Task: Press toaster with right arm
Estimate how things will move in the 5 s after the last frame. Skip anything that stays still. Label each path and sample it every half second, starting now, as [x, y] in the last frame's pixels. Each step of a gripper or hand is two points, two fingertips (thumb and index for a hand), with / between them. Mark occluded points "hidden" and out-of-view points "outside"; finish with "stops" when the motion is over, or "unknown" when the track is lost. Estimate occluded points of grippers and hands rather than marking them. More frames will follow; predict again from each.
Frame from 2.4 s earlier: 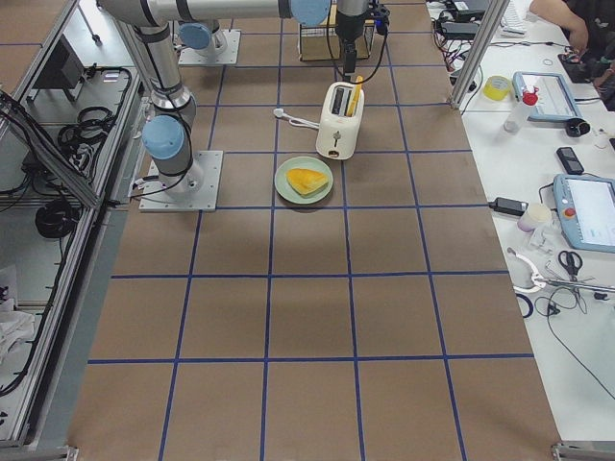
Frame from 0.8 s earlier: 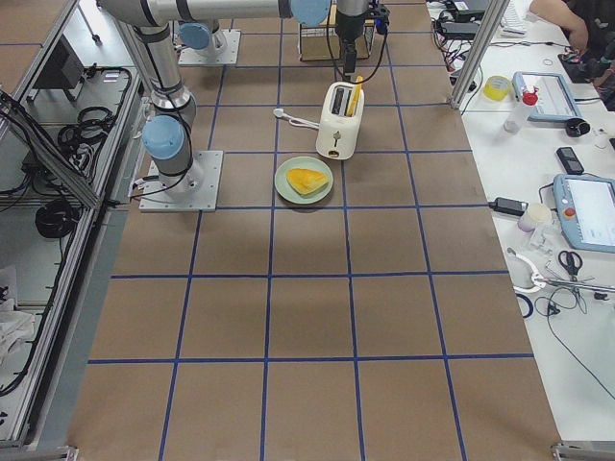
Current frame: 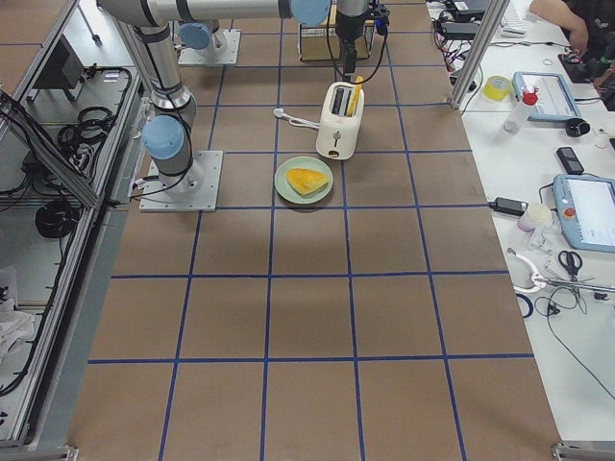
robot's right gripper: [343, 61]/[346, 81] [343, 62]/[346, 81] [343, 62]/[346, 81] [349, 81]/[353, 97] [352, 102]/[352, 103] [347, 116]/[347, 116] [343, 126]/[343, 126] [342, 127]/[342, 127] [344, 127]/[344, 127] [343, 131]/[343, 131] [338, 132]/[338, 132]

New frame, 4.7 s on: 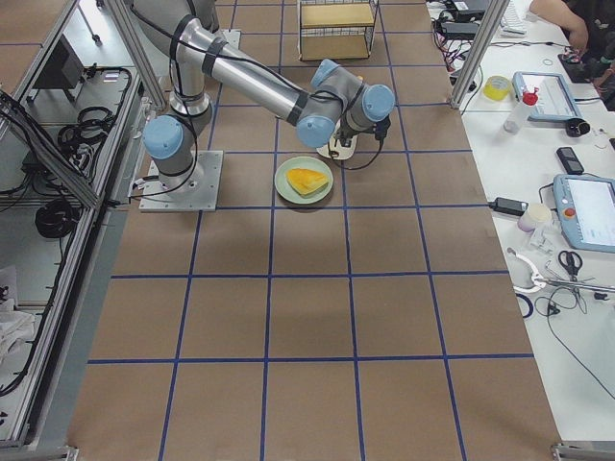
human hand on the left: [583, 50]/[574, 55] [583, 50]/[574, 55] [583, 50]/[574, 55] [583, 50]/[574, 55] [583, 50]/[574, 55] [583, 50]/[574, 55] [583, 50]/[574, 55] [583, 50]/[574, 55] [583, 50]/[574, 55] [588, 41]/[579, 47] [600, 19]/[592, 28]
robot's right gripper: [340, 132]/[340, 132] [337, 132]/[337, 132] [336, 133]/[336, 133] [335, 136]/[335, 136] [334, 138]/[334, 138] [336, 141]/[336, 141] [337, 143]/[337, 144] [339, 137]/[339, 137] [345, 118]/[344, 120] [355, 95]/[351, 113] [361, 64]/[356, 85]

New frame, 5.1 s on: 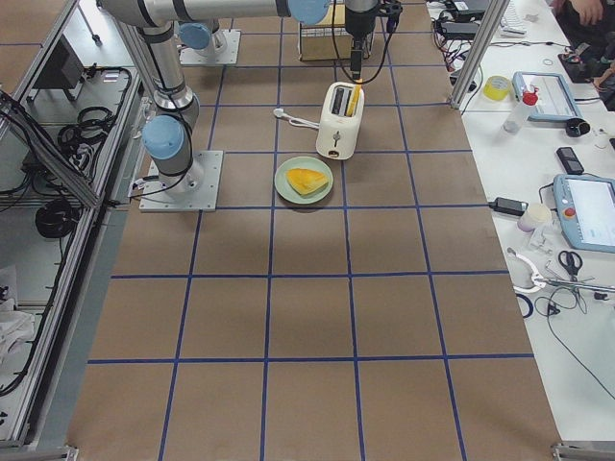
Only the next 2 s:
human hand on the left: [603, 13]/[596, 23] [560, 13]/[554, 20] [533, 15]/[527, 19] [536, 22]/[530, 23] [540, 29]/[532, 26]

